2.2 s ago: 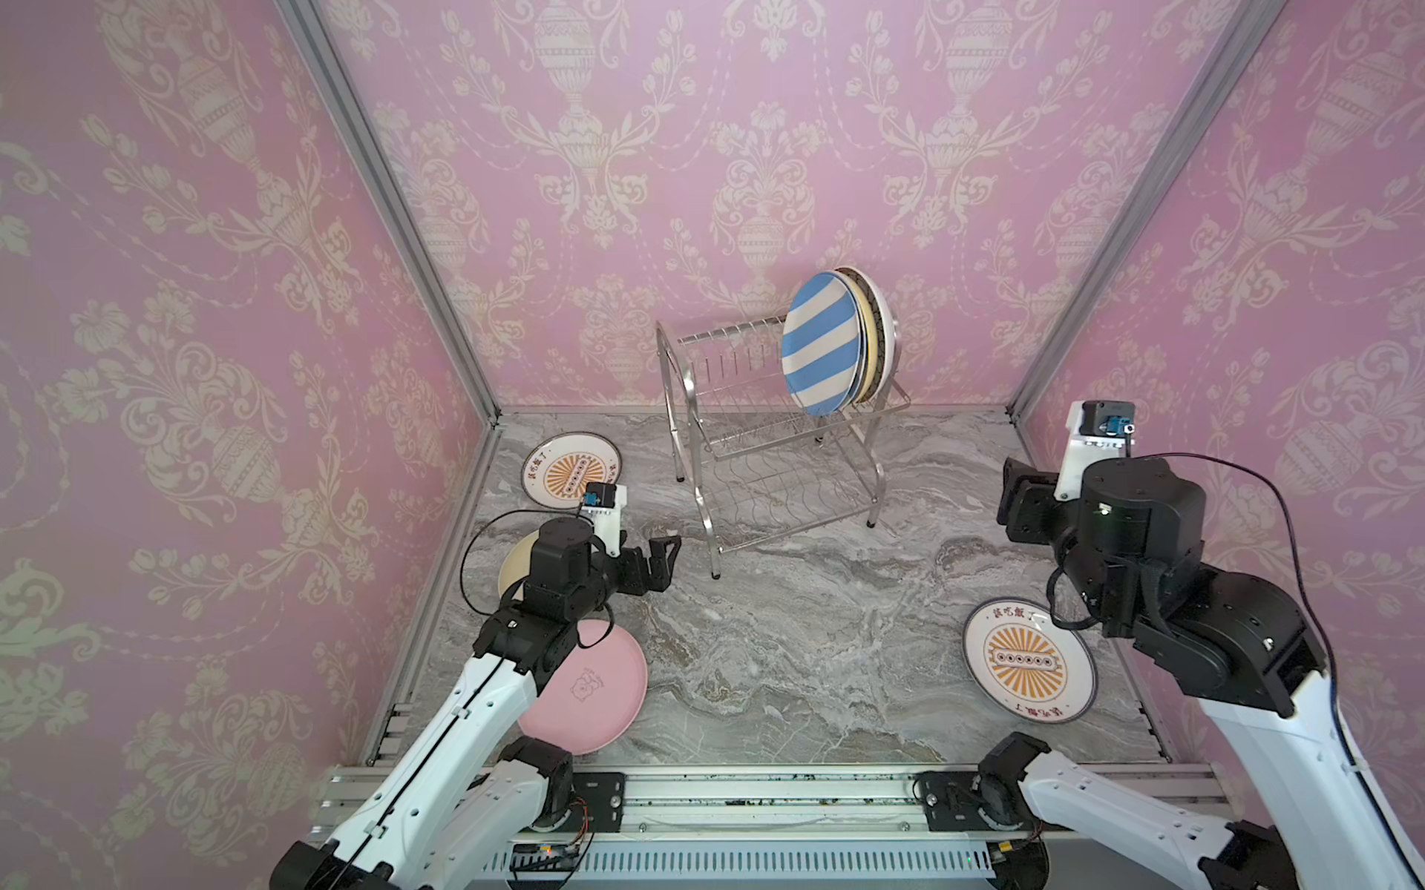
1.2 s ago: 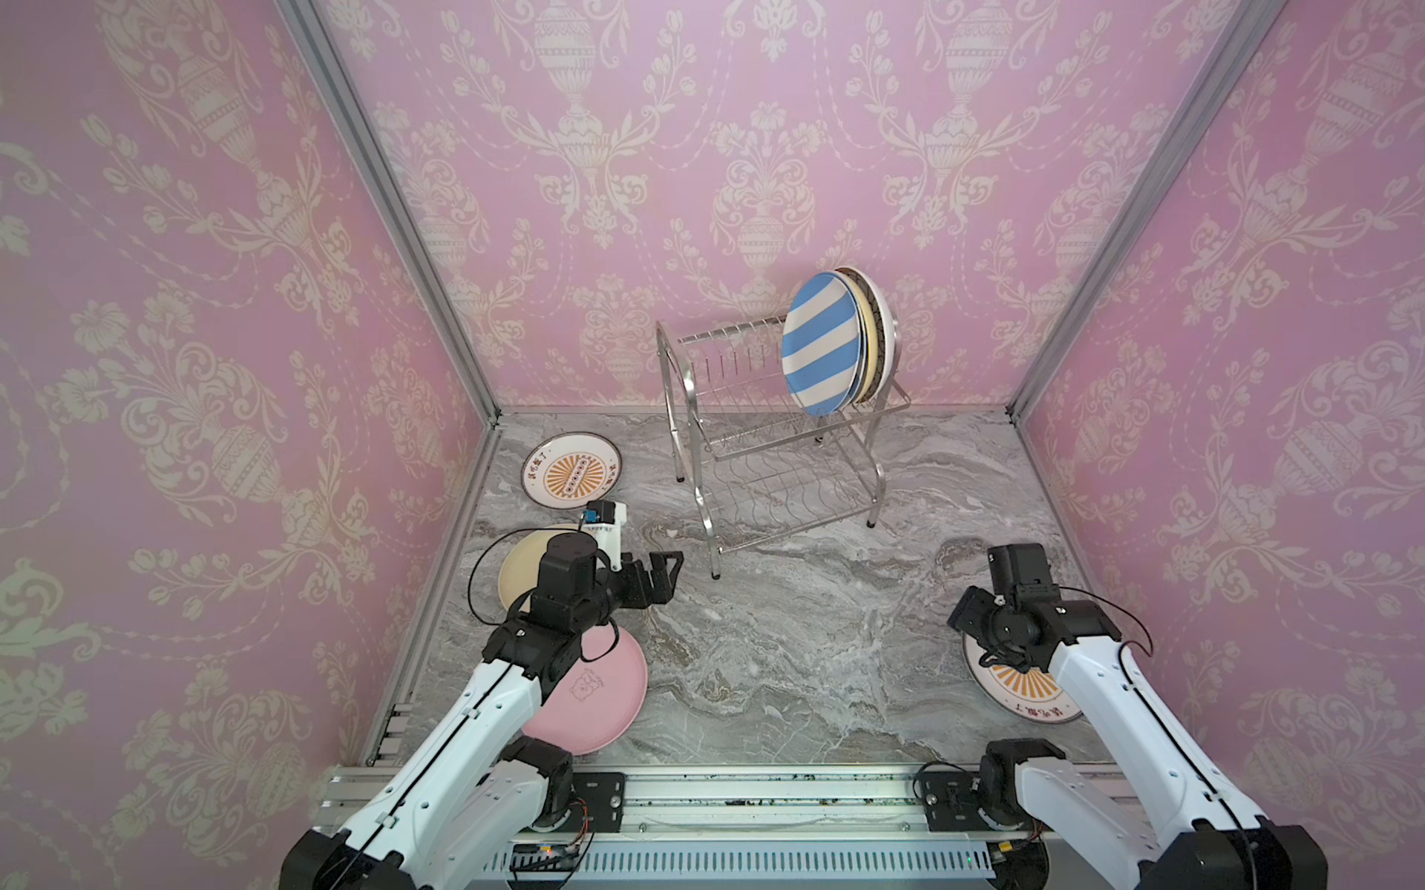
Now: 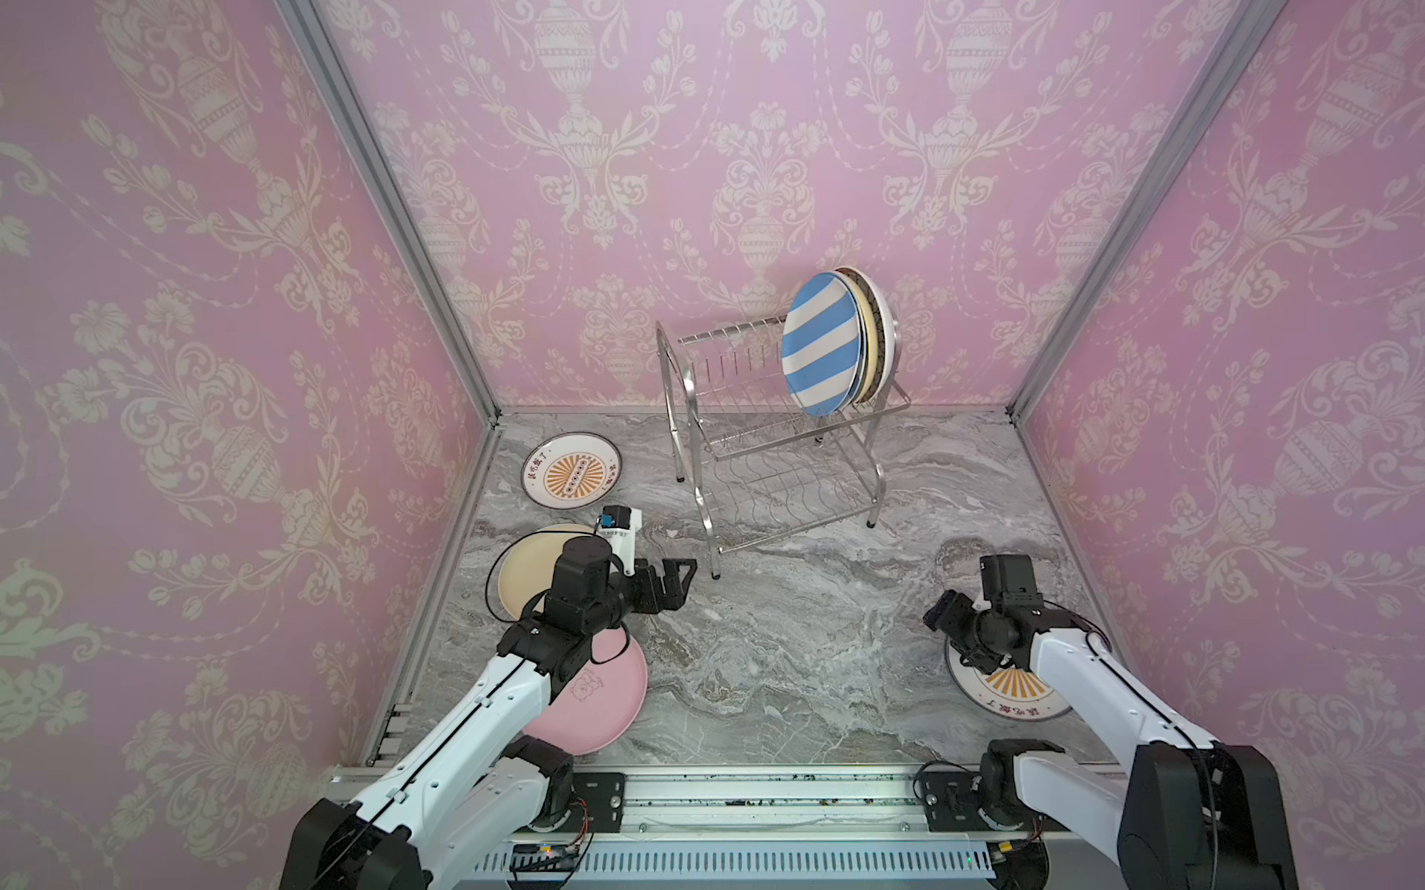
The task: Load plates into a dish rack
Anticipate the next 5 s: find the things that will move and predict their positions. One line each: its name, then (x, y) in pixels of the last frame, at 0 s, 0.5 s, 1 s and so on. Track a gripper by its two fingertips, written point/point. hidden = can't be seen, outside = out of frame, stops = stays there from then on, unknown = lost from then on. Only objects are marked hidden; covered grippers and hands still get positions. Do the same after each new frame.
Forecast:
white plate with orange sunburst: (1011, 659) (1015, 667) (1014, 667) (1013, 667) (1009, 665) (991, 654) (997, 667) (997, 667) (997, 667) (989, 663) (966, 645)
robot's left gripper: (648, 564)/(695, 565) (649, 565)/(697, 566) (649, 565)/(697, 566) (649, 565)/(697, 566) (651, 567)/(699, 568) (662, 573)/(709, 577) (676, 577)/(723, 585) (719, 588)/(765, 601) stops
robot's right gripper: (925, 617)/(958, 645) (921, 608)/(957, 637) (937, 618)/(975, 648) (943, 630)/(981, 662) (935, 627)/(970, 658) (907, 603)/(938, 631) (918, 609)/(954, 636) (1032, 601)/(1068, 646) (1053, 638)/(1079, 691) (1034, 648)/(1056, 701) (1003, 636)/(1028, 686)

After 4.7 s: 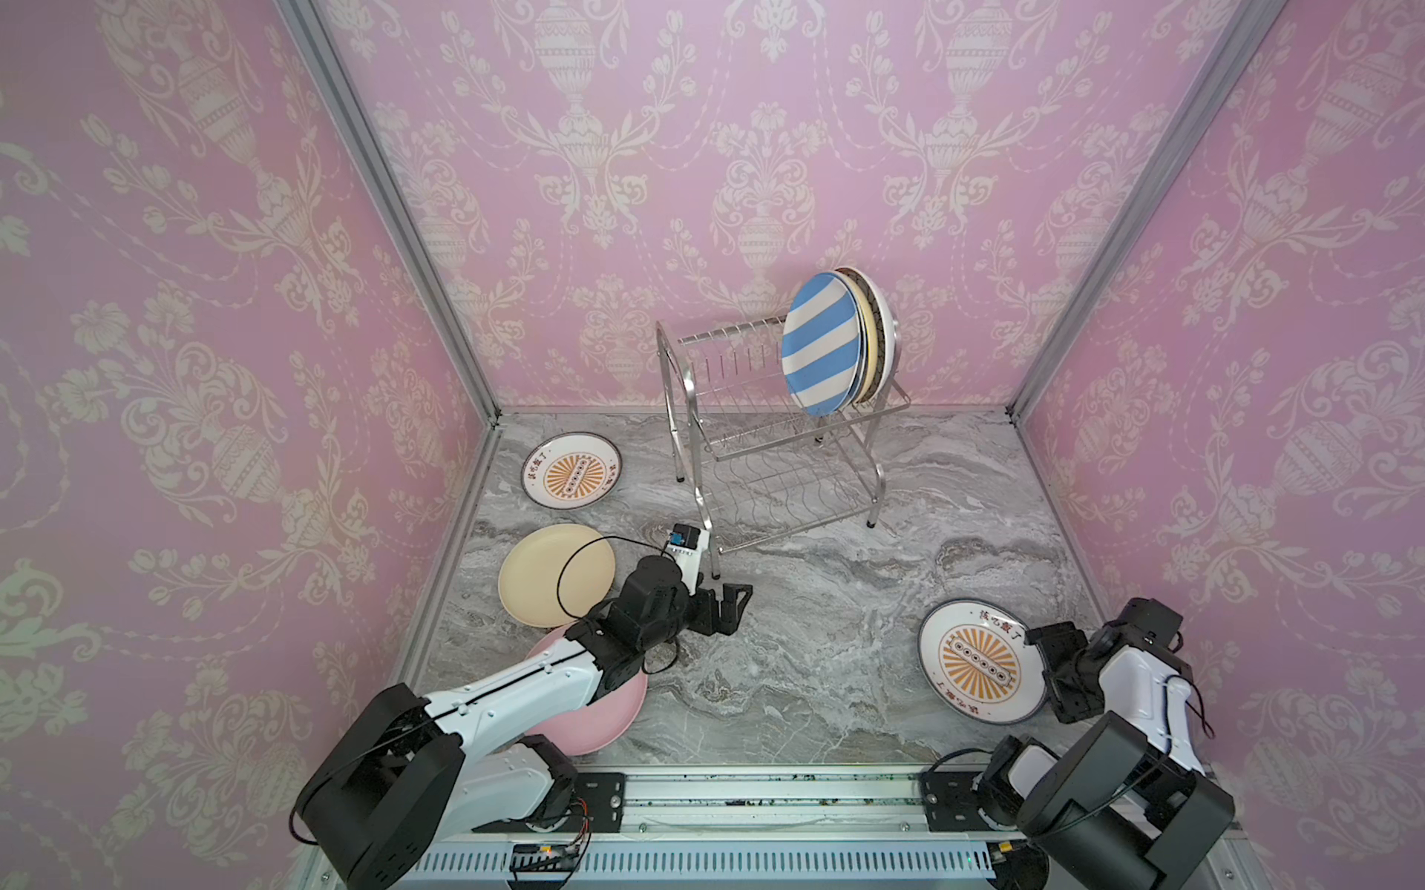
white plate with orange sunburst: (984, 661) (950, 634) (906, 611) (886, 602) (880, 599) (880, 599) (878, 598) (888, 596) (908, 594) (917, 532) (867, 521)
robot's left gripper: (703, 578)/(750, 590) (709, 591)/(755, 604) (717, 603)/(765, 617) (743, 584)/(790, 599) (785, 573)/(828, 590) (795, 580)/(838, 597) (805, 582)/(846, 600) (812, 585)/(854, 604) (810, 581)/(853, 601) (792, 536)/(836, 561) (698, 502)/(749, 529)
robot's right gripper: (1028, 644)/(1048, 696) (979, 616)/(1006, 660) (921, 599)/(947, 633) (906, 598)/(928, 623) (913, 609)/(927, 622) (917, 613)/(926, 623) (920, 623)/(925, 627) (923, 617)/(925, 620) (954, 611)/(956, 613) (972, 537)/(976, 538) (934, 511)/(938, 510)

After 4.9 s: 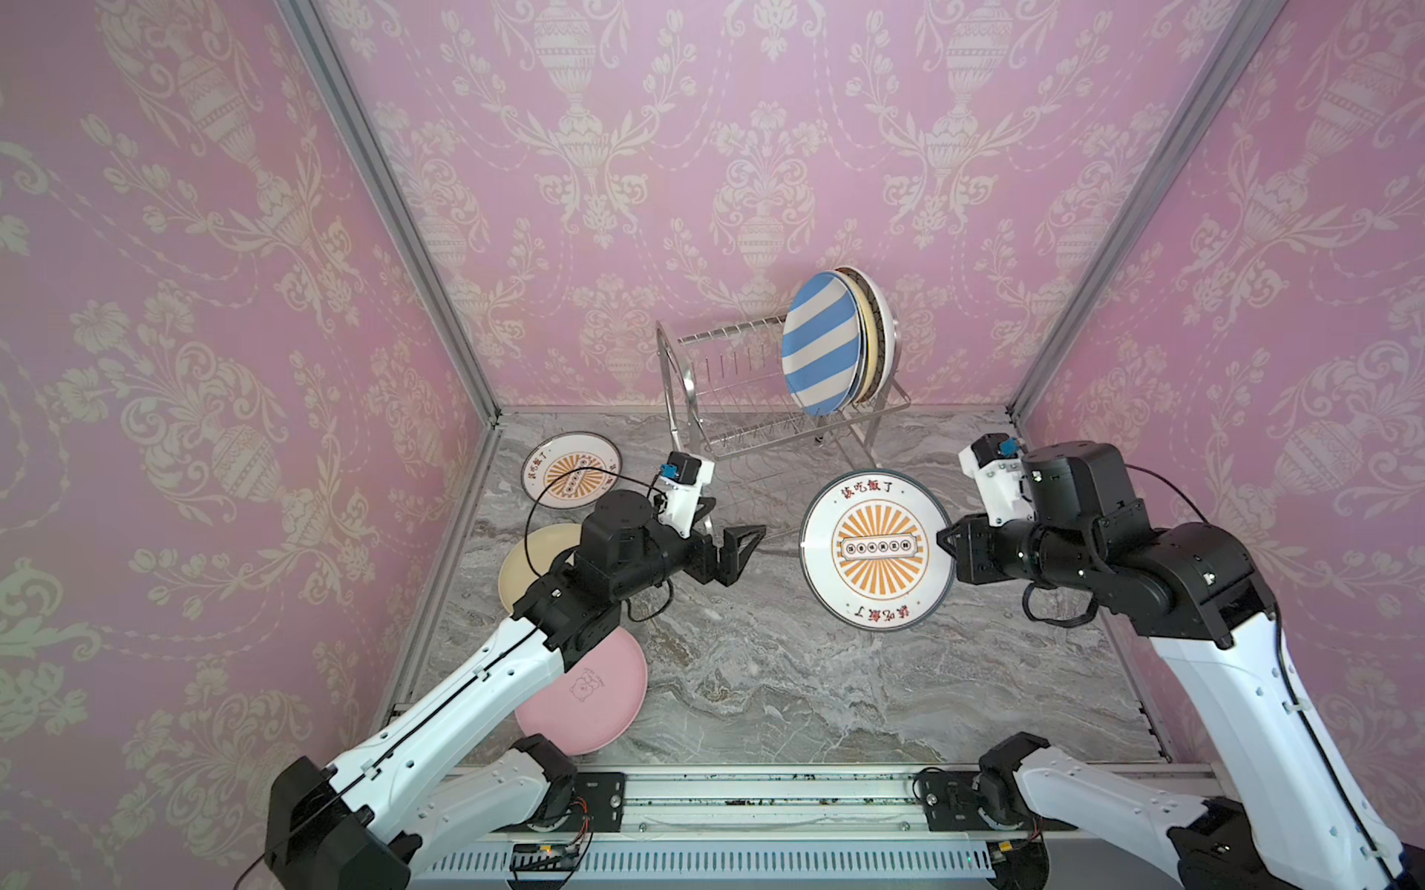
white plate with orange sunburst: (877, 550) (826, 407) (797, 329) (788, 323) (795, 314) (794, 325) (793, 336) (793, 342) stops
robot's left gripper: (716, 505)/(765, 532) (647, 501)/(704, 523) (610, 515)/(670, 528) stops
robot's right gripper: (939, 537)/(943, 536) (889, 396)/(893, 395) (843, 326)/(847, 325) (827, 312)/(831, 311) (832, 306)/(836, 305) (827, 323)/(830, 322) (828, 336)/(831, 335) (826, 339)/(830, 338) (825, 341)/(831, 340) (819, 339)/(823, 338) (815, 336)/(818, 335)

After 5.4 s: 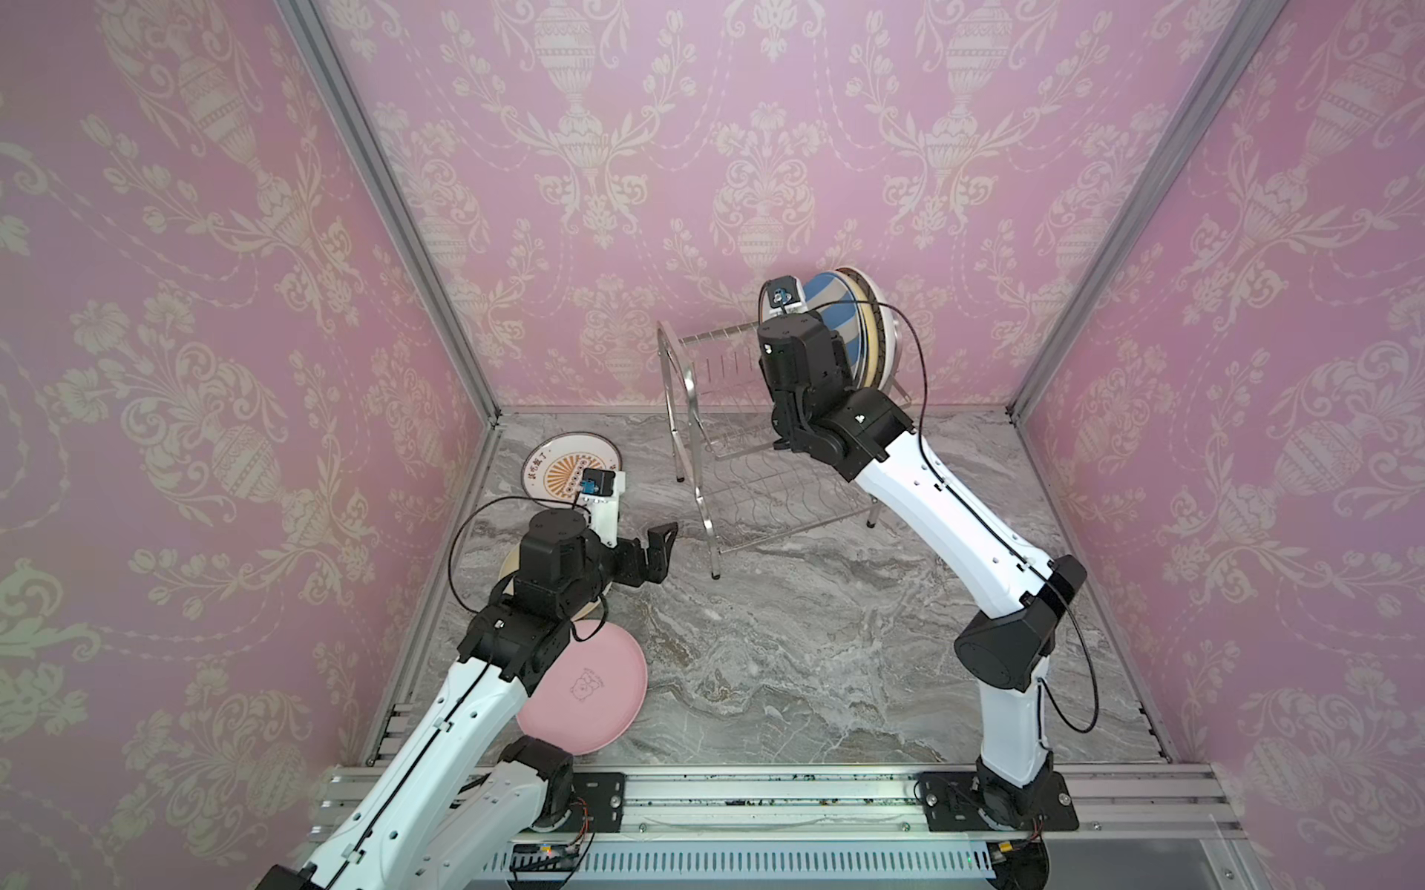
white plate with orange sunburst: (781, 349) (779, 338) (784, 338) (787, 340) (785, 332) (779, 325) (779, 332) (779, 339) (786, 324) (793, 304) (790, 313)
robot's left gripper: (619, 517)/(676, 528) (621, 516)/(677, 526) (622, 514)/(679, 525) (626, 474)/(684, 486) (626, 456)/(684, 464) stops
robot's right gripper: (811, 336)/(814, 335) (809, 321)/(812, 320) (812, 322)/(815, 322) (818, 333)/(821, 332) (817, 322)/(820, 321) (816, 300)/(819, 300) (818, 304)/(821, 304) (813, 327)/(816, 326) (817, 334)/(820, 333) (830, 295)/(833, 294) (823, 312)/(826, 311)

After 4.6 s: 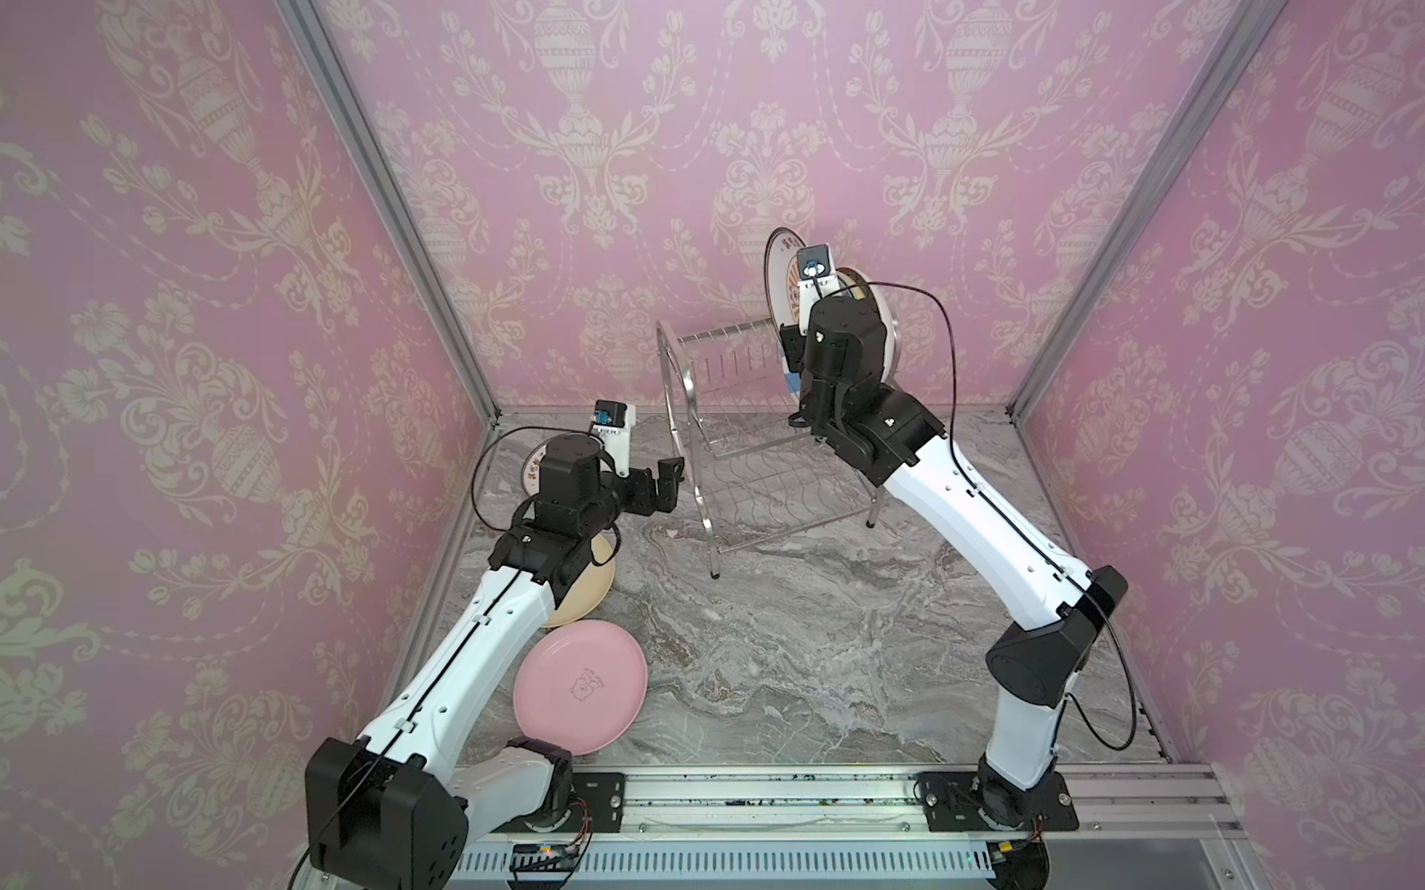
white plate with orange sunburst: (795, 300) (789, 316) (784, 332) (787, 336) (790, 341) (791, 344) (788, 340) (789, 341) (794, 345) stops
robot's right gripper: (829, 296)/(832, 295) (822, 314)/(825, 314) (815, 325)/(818, 324) (821, 331)/(824, 330) (823, 334)/(826, 333) (823, 339)/(826, 338) (817, 331)/(821, 331) (816, 330)/(820, 330) (812, 337)/(822, 335) (813, 339)/(828, 335) (818, 329)/(839, 324)

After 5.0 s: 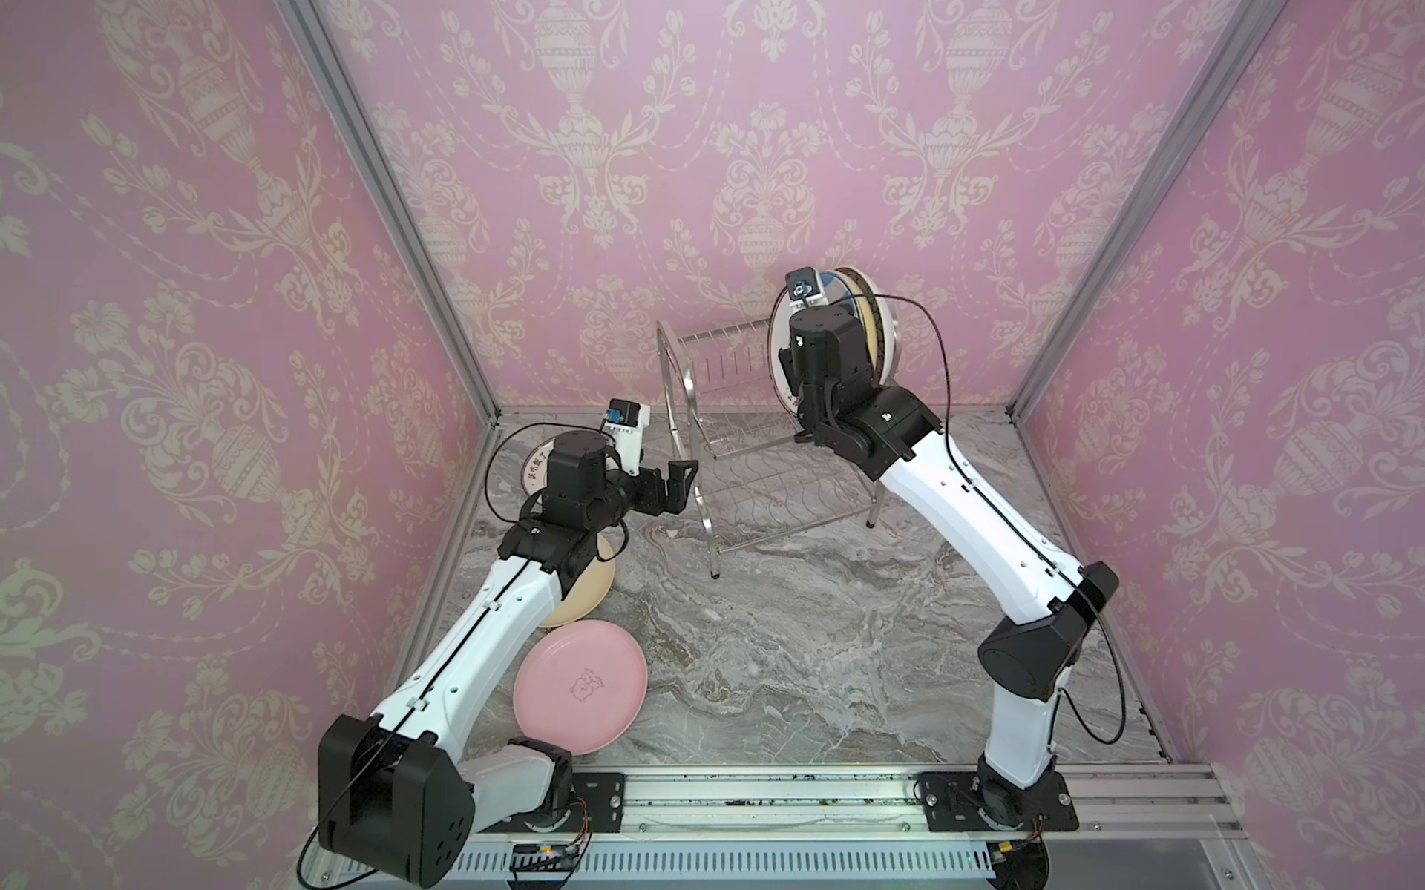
pink plate: (581, 685) (581, 685) (581, 685) (581, 685) (581, 685) (581, 685) (581, 685) (584, 686) (600, 687) (645, 630) (762, 519)
robot's left gripper: (642, 454)/(696, 465) (641, 454)/(694, 465) (570, 457)/(632, 456) (493, 523)/(557, 499) (502, 569)/(557, 537) (517, 569)/(569, 539) (525, 572)/(575, 543) (523, 570)/(574, 542) (525, 564)/(576, 537) (537, 548)/(586, 525) (582, 490)/(631, 483)
robot's right gripper: (818, 329)/(839, 324) (831, 311)/(862, 303) (805, 366)/(848, 342) (681, 613)/(706, 587) (649, 667)/(676, 649) (632, 674)/(656, 659) (626, 673)/(647, 661) (636, 666)/(647, 660) (651, 652)/(653, 651) (697, 592)/(699, 590) (840, 493)/(843, 492)

